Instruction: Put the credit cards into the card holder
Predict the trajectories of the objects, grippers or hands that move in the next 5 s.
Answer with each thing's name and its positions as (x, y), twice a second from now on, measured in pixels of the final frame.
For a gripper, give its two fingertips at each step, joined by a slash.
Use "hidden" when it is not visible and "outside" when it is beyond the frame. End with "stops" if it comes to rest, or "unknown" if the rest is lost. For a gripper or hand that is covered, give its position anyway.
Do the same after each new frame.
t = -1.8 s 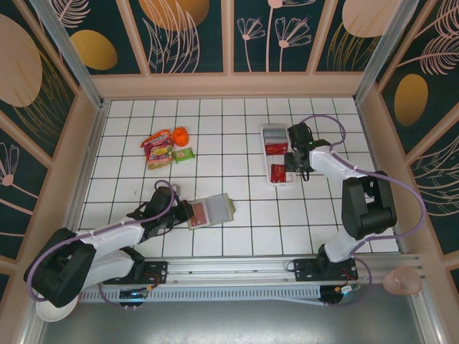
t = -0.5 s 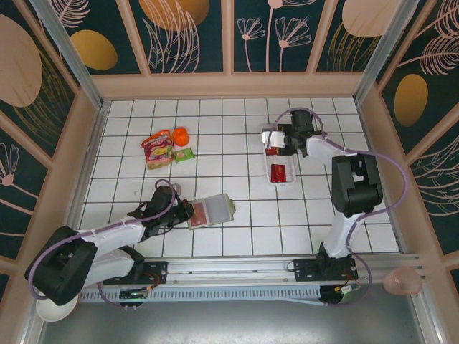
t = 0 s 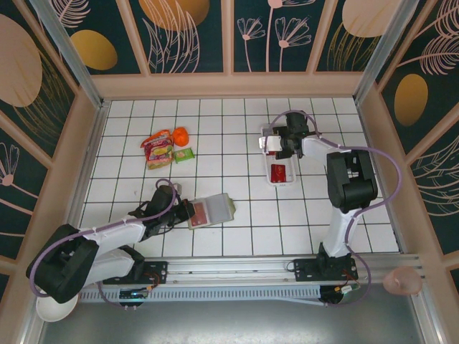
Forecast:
red credit card: (276, 149) hidden hidden hidden hidden hidden hidden (224, 192) (216, 199) (212, 203) (211, 205)
robot's right gripper: (276, 152)/(274, 135) (276, 148)/(274, 136) (276, 145)/(275, 135) (276, 142)/(275, 136) (277, 143)/(276, 140) (275, 148)/(274, 147) (246, 145)/(246, 145) (217, 202)/(218, 202) (211, 201)/(211, 201) (215, 200)/(215, 201) (213, 204)/(213, 204)

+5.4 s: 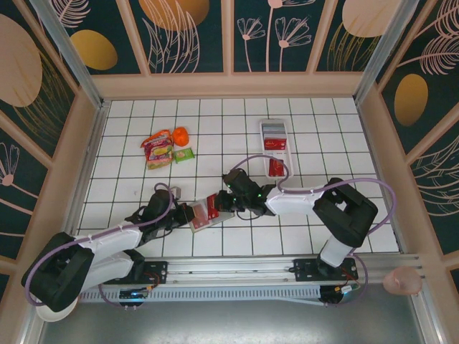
card holder with clear sleeves: (211, 213) (211, 213) (211, 213) (211, 213) (210, 213) (209, 214) (205, 215) (201, 216) stops
red credit card: (214, 206) (214, 206) (211, 201) (212, 205) (210, 211) (207, 213) (205, 213) (202, 213) (200, 213) (198, 213) (196, 213)
robot's left gripper: (193, 213)/(193, 213) (193, 214)/(193, 213) (193, 214)/(193, 214) (193, 214)/(193, 214) (193, 214)/(193, 214) (190, 216)/(191, 216) (184, 217)/(187, 215) (177, 216)/(184, 213) (172, 217)/(177, 214) stops
robot's right gripper: (216, 204)/(216, 204) (216, 204)/(217, 204) (213, 199)/(213, 199) (214, 203)/(214, 203) (212, 210)/(212, 210) (209, 211)/(210, 211) (207, 211)/(208, 211) (205, 211)/(206, 211) (203, 209)/(203, 209) (200, 209)/(200, 209) (200, 212)/(200, 212)

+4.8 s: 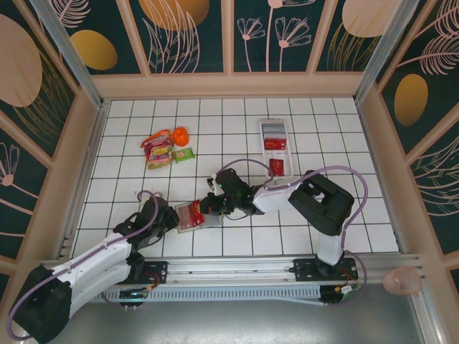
card holder with clear sleeves: (199, 216) (199, 216) (199, 216) (200, 216) (201, 216) (202, 216) (206, 216) (208, 215) (206, 214) stops
robot's left gripper: (175, 217)/(176, 217) (176, 216)/(176, 216) (176, 216)/(177, 216) (177, 216)/(177, 216) (177, 216)/(178, 216) (178, 216)/(178, 216) (179, 215)/(179, 215) (185, 218)/(186, 218) (182, 214)/(183, 214) (177, 212)/(180, 210) (177, 209)/(179, 207)
robot's right gripper: (199, 211)/(200, 211) (198, 212)/(198, 213) (197, 211)/(197, 211) (191, 212)/(198, 214) (190, 214)/(196, 215) (189, 216)/(195, 216) (191, 215)/(197, 216) (198, 212)/(206, 213) (205, 206)/(214, 207) (210, 214)/(220, 214) (211, 216)/(220, 217)

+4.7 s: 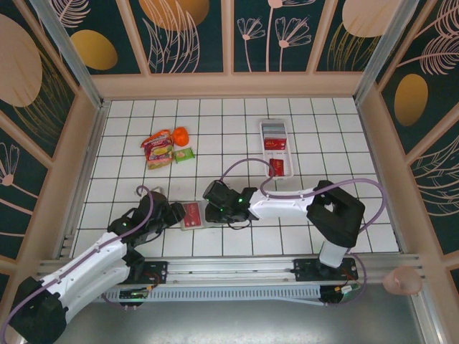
robot's left gripper: (172, 214)/(181, 210) (183, 208)/(183, 208) (182, 217)/(183, 217) (182, 216)/(182, 216) (177, 213)/(178, 213) (182, 194)/(183, 194) (185, 203)/(185, 203) (183, 211)/(183, 211) (182, 211)/(183, 211) (184, 208)/(184, 207) (183, 216)/(183, 216)
robot's right gripper: (210, 216)/(220, 216) (210, 217)/(219, 217) (203, 214)/(212, 215) (192, 210)/(200, 212) (192, 213)/(197, 215) (193, 214)/(195, 215) (193, 214)/(195, 214) (191, 215)/(193, 216) (196, 213)/(199, 213) (194, 218)/(195, 218) (192, 221)/(193, 221)

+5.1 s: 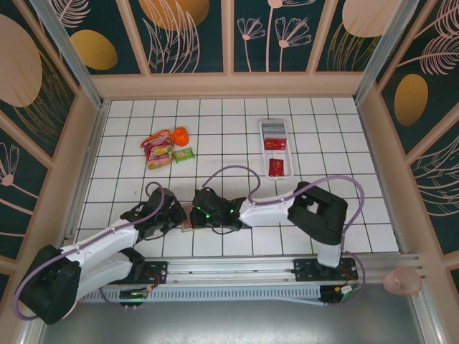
robot's right gripper: (193, 218)/(193, 218) (237, 135)/(241, 132) (267, 140)/(270, 125) (272, 151)/(271, 132) (274, 144)/(273, 133) (274, 142)/(274, 135) (274, 147)/(273, 131) (274, 144)/(273, 133) (275, 141)/(274, 132) (276, 140)/(275, 135) (277, 145)/(277, 144)

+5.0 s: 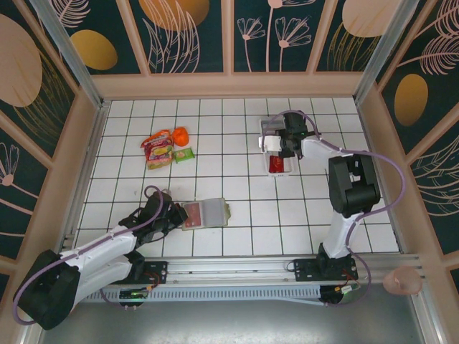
red credit card: hidden hidden (218, 174) (207, 209) (205, 208) (206, 208) (206, 209) (204, 212) (202, 214) (199, 214) (198, 214)
robot's right gripper: (277, 145)/(277, 144) (258, 140)/(259, 139) (215, 192)/(216, 192) (208, 209)/(209, 209) (210, 207)/(210, 207) (208, 207)/(208, 207) (209, 208)/(209, 208) (207, 212)/(207, 213) (205, 214)/(205, 214) (203, 213)/(204, 213) (199, 213)/(204, 215)

